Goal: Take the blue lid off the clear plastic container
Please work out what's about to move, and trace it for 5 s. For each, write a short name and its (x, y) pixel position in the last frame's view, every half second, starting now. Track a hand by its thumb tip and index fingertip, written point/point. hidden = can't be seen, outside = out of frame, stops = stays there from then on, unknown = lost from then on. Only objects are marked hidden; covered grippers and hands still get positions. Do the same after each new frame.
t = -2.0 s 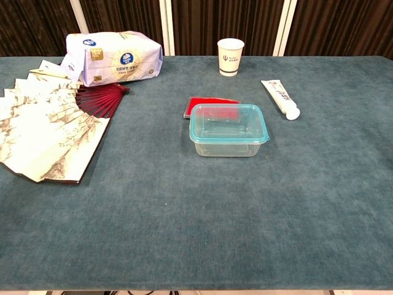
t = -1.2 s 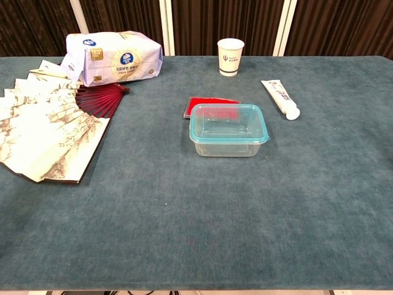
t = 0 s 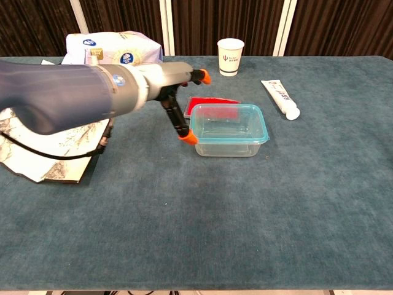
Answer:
translucent blue lid: (228, 124) (228, 124) (241, 127) (255, 130) (257, 150) (260, 151) stops
clear plastic container: (228, 132) (228, 132) (240, 135) (254, 138) (255, 157) (259, 158) (261, 159) (260, 160) stops
left robot hand: (196, 143)/(209, 82) (216, 151)/(224, 96) (233, 159)/(238, 105) (236, 160)/(265, 106) (234, 178)/(273, 127) (238, 181)/(275, 128) (240, 181)/(276, 128) (239, 183)/(274, 129) stops
right robot hand: outside outside outside outside outside (322, 177)/(317, 96) (305, 190)/(300, 109) (292, 188)/(292, 108) (289, 185)/(292, 106) (289, 186)/(294, 106) (289, 183)/(297, 103)

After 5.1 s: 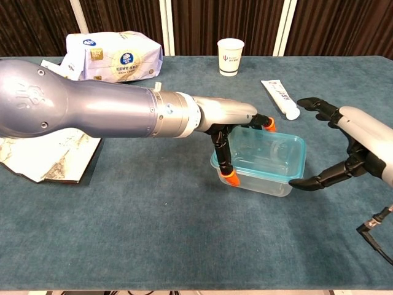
translucent blue lid: (260, 153) (257, 149) (257, 148) (259, 149) (270, 152) (272, 145) (272, 140) (275, 128) (291, 105) (329, 84) (346, 96)
clear plastic container: (259, 161) (256, 158) (256, 163) (259, 167) (268, 170) (265, 170) (268, 171) (274, 174) (272, 176) (268, 183) (268, 183)
left robot hand: (238, 185)/(274, 132) (235, 183)/(271, 130) (235, 185)/(272, 134) (239, 188)/(273, 137) (245, 193)/(282, 136) (238, 184)/(276, 132) (235, 183)/(275, 129) (235, 168)/(275, 112) (225, 127)/(261, 69) (187, 92)/(219, 30) (118, 99)/(152, 31)
right robot hand: (289, 183)/(297, 102) (283, 174)/(297, 92) (280, 161)/(301, 83) (282, 164)/(302, 85) (297, 168)/(307, 86) (288, 162)/(303, 80) (290, 156)/(287, 123) (297, 141)/(292, 124) (306, 103)/(304, 92) (337, 71)/(337, 64) (364, 73)/(365, 64)

